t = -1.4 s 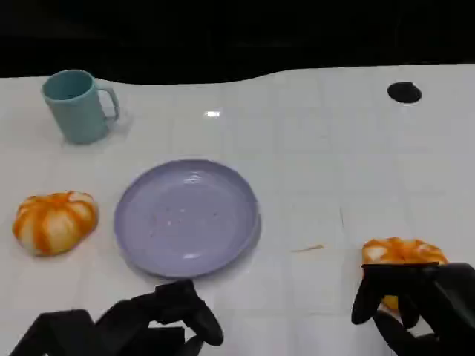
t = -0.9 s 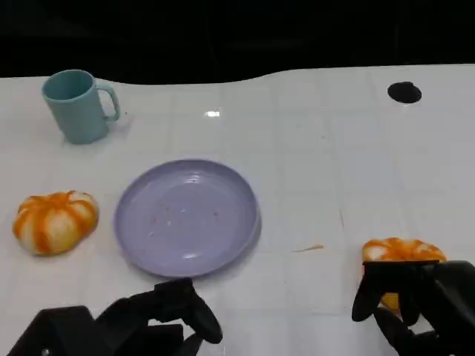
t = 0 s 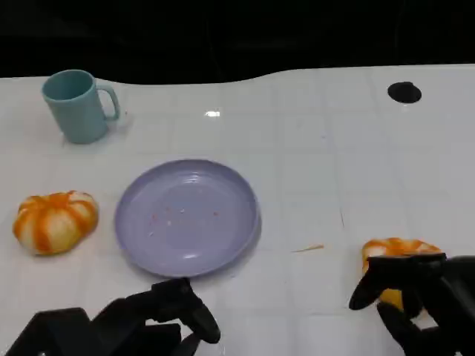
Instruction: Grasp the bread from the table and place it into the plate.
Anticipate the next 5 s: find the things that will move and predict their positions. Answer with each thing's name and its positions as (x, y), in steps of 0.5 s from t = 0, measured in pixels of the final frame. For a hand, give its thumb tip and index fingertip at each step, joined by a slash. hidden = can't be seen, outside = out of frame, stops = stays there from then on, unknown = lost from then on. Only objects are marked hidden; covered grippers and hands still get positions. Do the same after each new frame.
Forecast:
orange striped bread roll: (405, 273) (405, 273) (405, 273) (405, 273) (405, 273) (404, 260) (402, 244) (350, 216) (282, 206) (224, 203) (194, 201)
left robot hand: (197, 336)/(215, 340) (197, 333)/(215, 337) (198, 330)/(216, 333) (199, 327)/(217, 331) (201, 326)/(220, 330) (202, 325)/(221, 328) (203, 323)/(221, 326) (210, 327)/(228, 330) (215, 331)/(233, 335) (220, 335)/(238, 339) (222, 336)/(241, 339)
right robot hand: (381, 306)/(354, 306) (388, 311)/(361, 278) (394, 315)/(368, 250) (397, 316)/(372, 238) (391, 310)/(372, 251) (384, 289)/(369, 246) (376, 264)/(364, 237) (325, 243)/(323, 226) (259, 232)/(260, 219) (204, 224)/(201, 210) (186, 226)/(167, 194)

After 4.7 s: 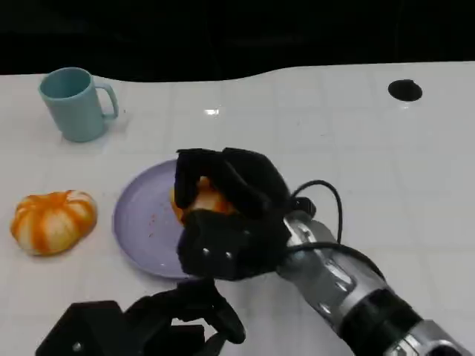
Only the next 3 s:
orange striped bread roll: (206, 201) (186, 200) (183, 209) (180, 216) stops
left robot hand: (221, 336)/(240, 340) (223, 335)/(241, 339) (221, 332)/(240, 336) (219, 329)/(237, 333) (216, 325)/(234, 329) (212, 324)/(231, 327) (207, 321)/(225, 324)
right robot hand: (188, 220)/(182, 205) (185, 231)/(157, 186) (202, 235)/(171, 173) (230, 247)/(195, 172) (297, 286)/(261, 219) (341, 302)/(313, 282) (371, 308)/(350, 316)

